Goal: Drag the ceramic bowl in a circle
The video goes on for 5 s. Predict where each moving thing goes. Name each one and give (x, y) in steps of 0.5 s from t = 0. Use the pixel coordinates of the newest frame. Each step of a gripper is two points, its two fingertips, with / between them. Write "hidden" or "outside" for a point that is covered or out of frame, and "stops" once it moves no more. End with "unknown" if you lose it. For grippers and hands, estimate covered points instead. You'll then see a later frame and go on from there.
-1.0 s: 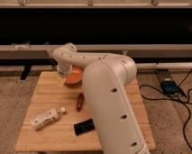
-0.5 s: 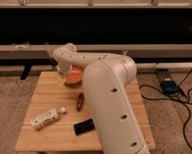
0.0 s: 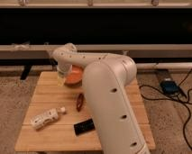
orange ceramic bowl: (72, 75) (72, 75) (72, 75) (72, 76) (72, 78) hidden hidden hidden (60, 81) (48, 88) (56, 93)
robot's right gripper: (59, 88)/(67, 74) (59, 88)/(67, 74) (59, 88)/(67, 74) (59, 88)/(66, 74) (58, 89)/(64, 76) (60, 91)/(65, 77) (64, 90)/(67, 83) (65, 88)/(66, 87) (55, 90)/(56, 89) (46, 98)/(46, 97) (55, 102)/(55, 101)

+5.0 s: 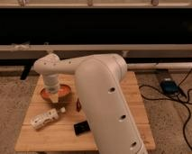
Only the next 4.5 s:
orange ceramic bowl: (56, 93) (72, 86) (69, 81) (64, 86) (59, 91) (61, 95) (66, 92) (62, 90) (62, 91) (62, 92)
robot's right gripper: (55, 102)/(55, 101) (70, 94)/(70, 93) (65, 90)/(65, 89) (48, 94)/(48, 93) (47, 99)/(47, 98) (60, 103)/(60, 102) (64, 103)/(65, 95) (59, 105)/(58, 91) (59, 102)/(58, 88) (58, 99)/(58, 84)

